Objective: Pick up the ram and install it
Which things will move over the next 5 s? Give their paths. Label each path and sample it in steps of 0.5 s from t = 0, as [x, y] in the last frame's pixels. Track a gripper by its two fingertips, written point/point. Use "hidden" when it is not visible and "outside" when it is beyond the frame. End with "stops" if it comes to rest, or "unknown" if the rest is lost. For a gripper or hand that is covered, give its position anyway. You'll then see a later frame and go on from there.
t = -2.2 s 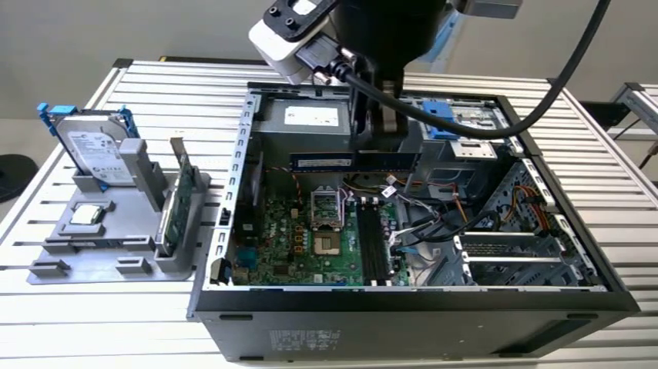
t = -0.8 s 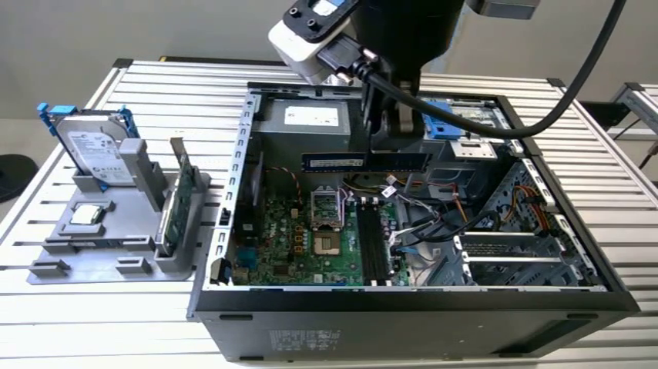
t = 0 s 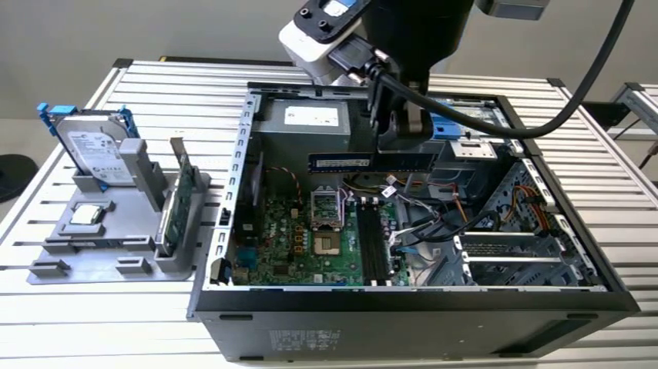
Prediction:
RAM stick: [372, 162] [376, 162] [379, 163] [383, 163] [388, 163] [393, 163] [398, 163] [405, 162] [409, 162] [413, 163] [416, 163]
gripper: [380, 161]/[380, 161] [384, 161]/[384, 161] [387, 162]/[387, 162] [391, 162]/[391, 162] [396, 162]/[396, 162] [401, 161]/[401, 161] [406, 161]/[406, 161] [412, 161]/[412, 161] [418, 162]/[418, 162] [424, 162]/[424, 162] [426, 162]/[426, 162]

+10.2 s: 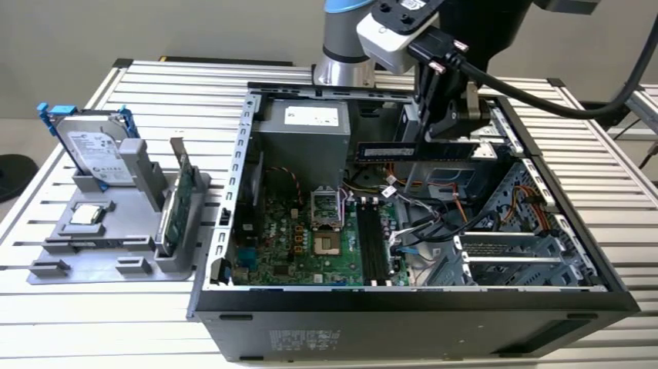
gripper: [423, 150]/[423, 150] [423, 149]/[423, 149] [423, 148]/[423, 148] [423, 147]/[423, 147] [423, 147]/[423, 147] [422, 146]/[422, 146] [422, 145]/[422, 145] [422, 144]/[422, 144] [422, 143]/[422, 143] [422, 141]/[422, 141] [420, 137]/[420, 137]

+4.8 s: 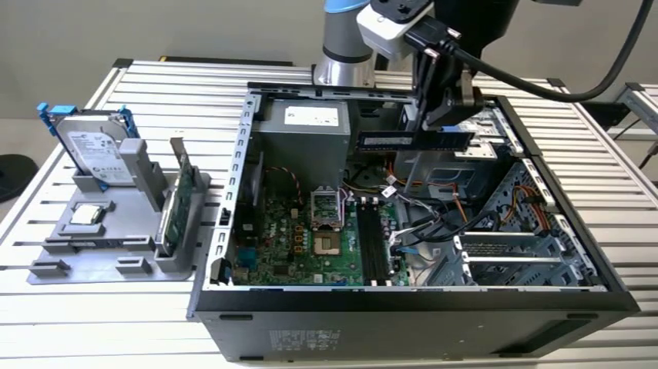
RAM stick: [415, 141] [414, 136] [412, 131] [410, 126] [409, 123] stops
gripper: [421, 139]/[421, 139] [419, 134]/[419, 134] [418, 129]/[418, 129] [416, 125]/[416, 125] [415, 121]/[415, 121] stops

